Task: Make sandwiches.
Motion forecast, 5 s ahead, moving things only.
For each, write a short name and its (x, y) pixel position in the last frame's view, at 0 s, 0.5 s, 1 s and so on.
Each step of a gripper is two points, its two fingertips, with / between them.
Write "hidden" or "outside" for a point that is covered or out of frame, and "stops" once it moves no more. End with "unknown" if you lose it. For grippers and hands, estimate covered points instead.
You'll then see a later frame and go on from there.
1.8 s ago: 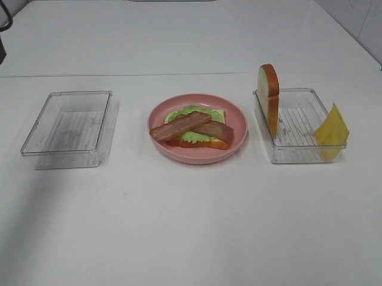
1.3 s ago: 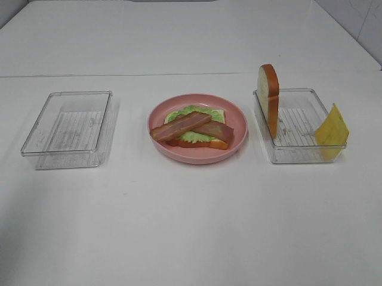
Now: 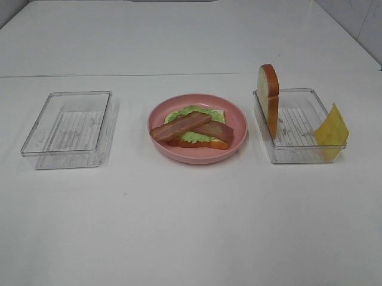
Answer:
yellow cheese slice: (332, 132) (332, 132) (332, 132) (332, 132) (332, 132) (332, 132) (332, 132) (332, 132) (333, 131) (337, 115) (321, 47)
right gripper: outside outside outside outside (319, 110)/(375, 114) (319, 126)/(365, 128) (321, 140)/(354, 140) (333, 140)/(349, 140) (338, 135)/(349, 134) (343, 121)/(352, 117) (325, 52)/(337, 48)

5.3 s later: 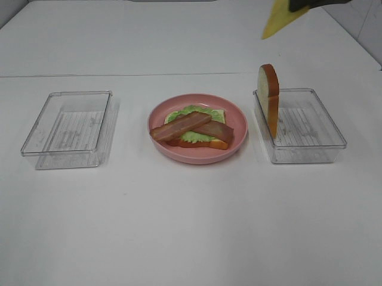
yellow cheese slice: (285, 11) (192, 60) (186, 87) (182, 112) (189, 118) stops
right gripper: (291, 11)/(303, 9) (193, 66)/(203, 64) (188, 92)/(197, 90) (181, 113)/(194, 113) (167, 103)/(209, 113) (178, 63)/(230, 75) (237, 28)/(294, 34) (244, 63)/(295, 66) (243, 84)/(293, 85) (246, 95)/(292, 96) (250, 99)/(284, 99)

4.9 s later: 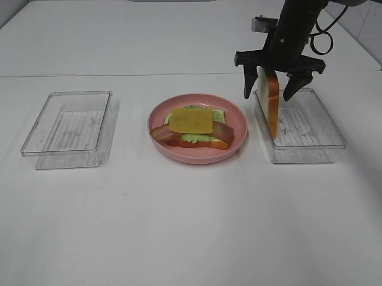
white bread slice: (268, 101) (272, 102) (260, 63) (228, 57) (193, 83) (185, 104) (191, 113) (197, 116) stops
right gripper: (247, 98)/(285, 101) (265, 99)/(281, 94) (254, 57)/(276, 54) (223, 50)/(246, 52) (190, 76)/(212, 81) (183, 97)/(206, 102) (185, 103)/(215, 112) (206, 86)/(252, 97) (261, 48)/(316, 45) (325, 57)/(363, 57) outside

